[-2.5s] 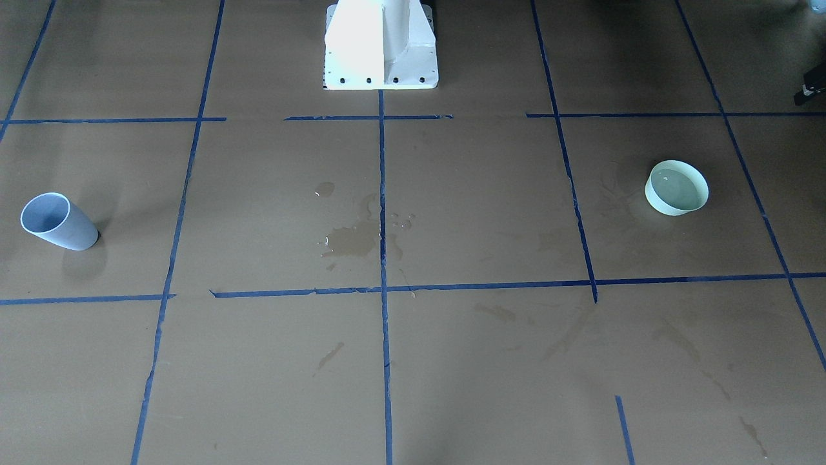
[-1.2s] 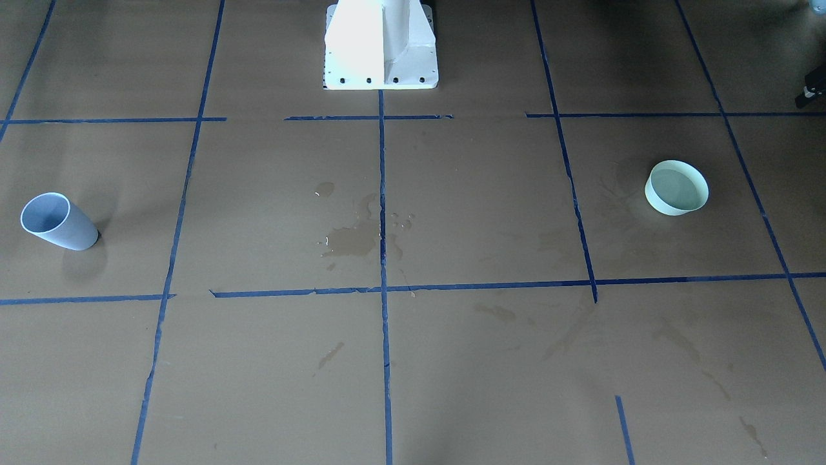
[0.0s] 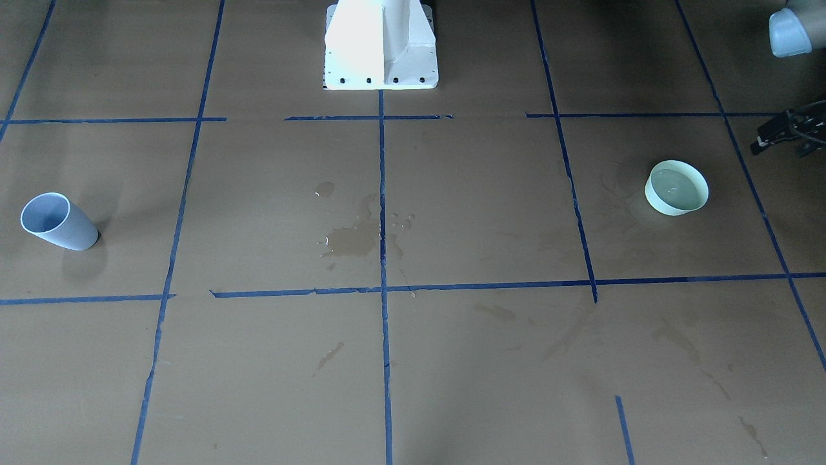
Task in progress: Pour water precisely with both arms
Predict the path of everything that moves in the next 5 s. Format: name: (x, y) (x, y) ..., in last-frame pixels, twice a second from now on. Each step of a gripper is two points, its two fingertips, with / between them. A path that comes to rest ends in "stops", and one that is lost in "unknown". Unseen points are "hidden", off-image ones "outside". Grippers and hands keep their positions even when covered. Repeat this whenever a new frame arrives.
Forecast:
pale green bowl: (676, 187) (676, 187) (676, 187) (674, 186) (666, 181) (647, 177) (592, 179) (529, 184) (459, 191) (401, 197) (391, 203)
robot's left gripper: (796, 151)/(754, 149) (745, 182)/(707, 180) (727, 185)/(693, 183) (709, 184)/(684, 181) (696, 185)/(694, 184) (676, 179)/(675, 179) (626, 184)/(624, 184) (550, 183)/(549, 183) (472, 182)/(471, 182) (430, 199)/(428, 199) (414, 209)/(413, 209)

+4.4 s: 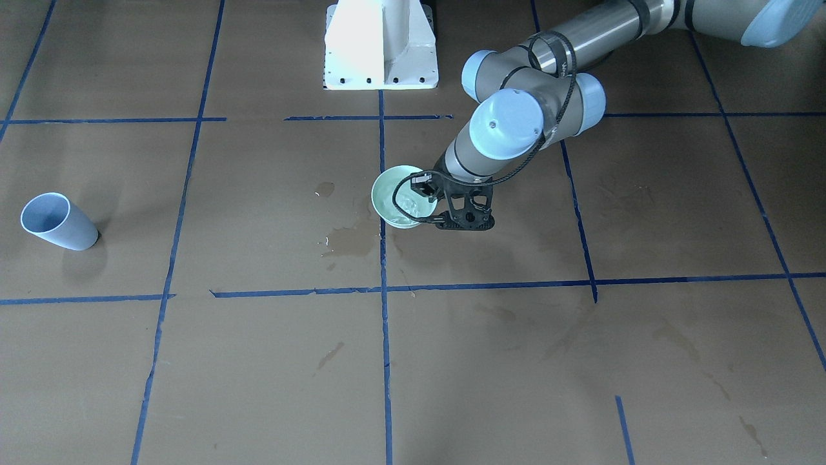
pale green bowl: (403, 196) (393, 202) (384, 207) (377, 211) stops
robot's left gripper: (434, 197)/(433, 197) (417, 208)/(415, 208) (406, 212)/(405, 212) (405, 211)/(403, 211) (413, 210)/(397, 208) (442, 198)/(407, 191) (479, 183)/(436, 173) (496, 177)/(452, 167) stops
robot's right gripper: outside outside outside outside outside outside (4, 131)/outside (57, 146)/(7, 161) (76, 164)/(26, 171) (90, 175)/(39, 178) (92, 185)/(40, 186)

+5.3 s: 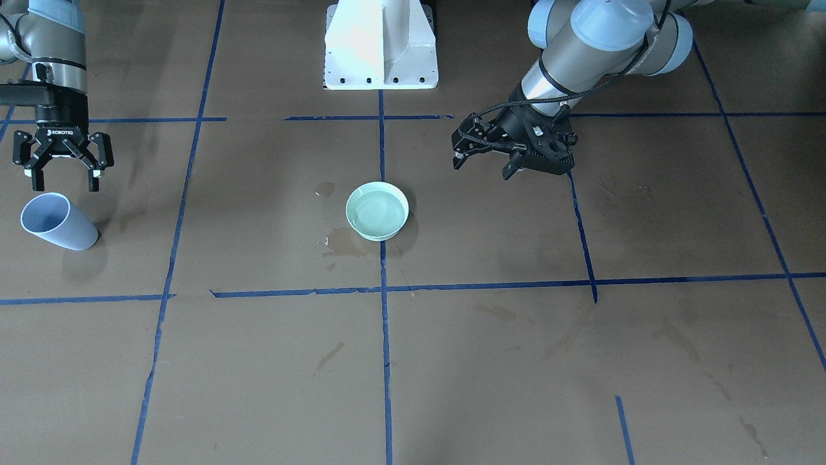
light blue cup: (59, 221) (59, 221) (59, 221) (59, 221) (59, 221) (59, 221) (59, 222) (58, 223) (71, 224) (85, 225) (109, 224)
robot's right gripper: (93, 190)/(42, 190) (98, 201)/(48, 201) (94, 205)/(45, 205) (93, 209)/(43, 209) (92, 214)/(43, 213) (97, 221)/(48, 220) (90, 226)/(39, 224) (87, 231)/(35, 230) (84, 236)/(39, 235) (95, 235)/(46, 235) (145, 234)/(96, 237)

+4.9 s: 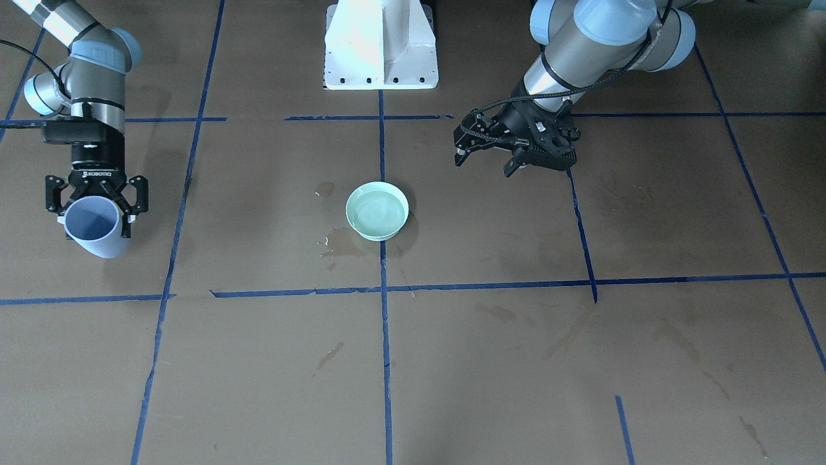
light blue cup: (97, 226) (163, 216) (229, 206) (295, 196) (305, 197) (312, 199) (314, 197) (315, 194) (316, 190) (319, 187) (322, 184)
robot's right gripper: (134, 235)/(84, 237) (216, 223)/(170, 230) (295, 205)/(252, 211) (322, 202)/(280, 205) (328, 206)/(290, 206) (332, 207)/(299, 204) (334, 206)/(306, 201) (331, 204)/(308, 199) (333, 199)/(314, 193) (336, 192)/(323, 185) (338, 190)/(332, 182)

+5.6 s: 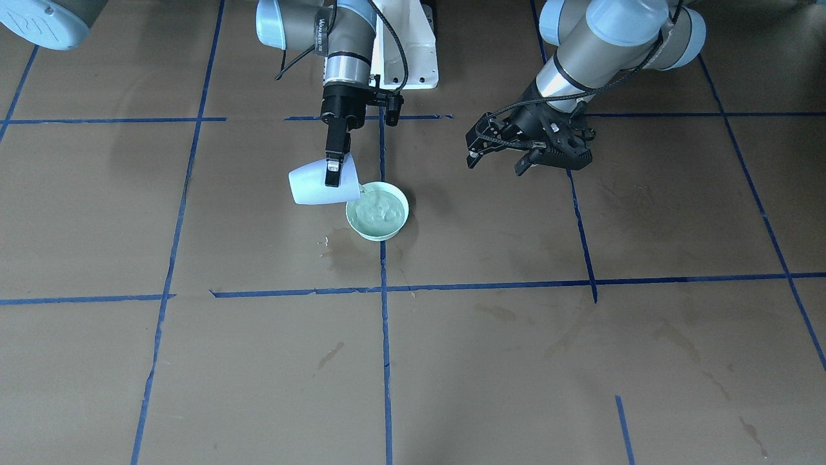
light blue cup: (325, 181) (324, 180) (322, 176) (315, 166) (276, 158) (236, 150) (168, 163) (98, 178) (45, 200) (45, 211) (45, 222)
robot's right gripper: (331, 190)/(332, 183) (328, 189)/(336, 182) (328, 185)/(335, 178) (333, 177)/(319, 170) (295, 168)/(259, 162) (238, 163)/(190, 157) (172, 175)/(122, 173) (105, 194)/(57, 196) (62, 212)/(15, 215) (72, 230)/(28, 233) (71, 232)/(27, 234)

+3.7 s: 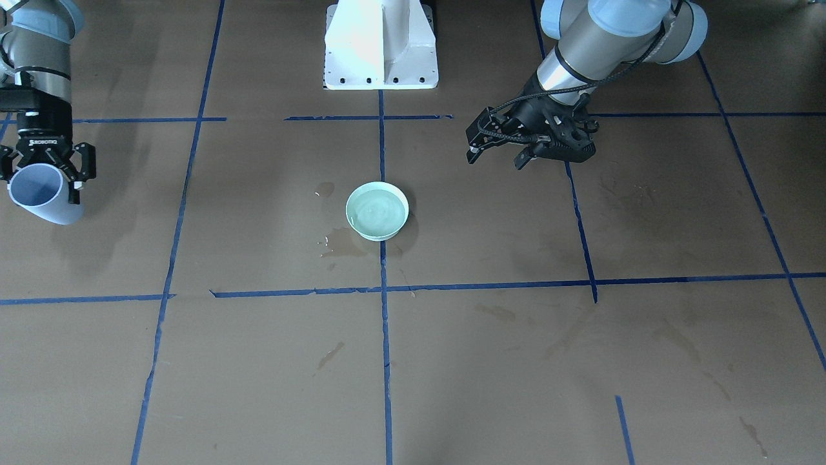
light blue cup: (45, 194) (45, 205) (45, 216) (45, 223) stops
robot's left gripper: (513, 166)/(470, 161) (514, 165)/(470, 159) (514, 164)/(471, 158) (514, 162)/(470, 155) (513, 161)/(470, 155) (515, 162)/(471, 155) (515, 163)/(472, 157) (515, 163)/(472, 158) (511, 165)/(468, 160) (488, 164)/(446, 161) (462, 173)/(420, 174)
robot's right gripper: (77, 202)/(30, 204) (65, 222)/(20, 225) (73, 232)/(29, 235) (68, 230)/(24, 234) (66, 226)/(15, 231) (64, 221)/(14, 228) (50, 219)/outside (34, 220)/outside outside outside outside

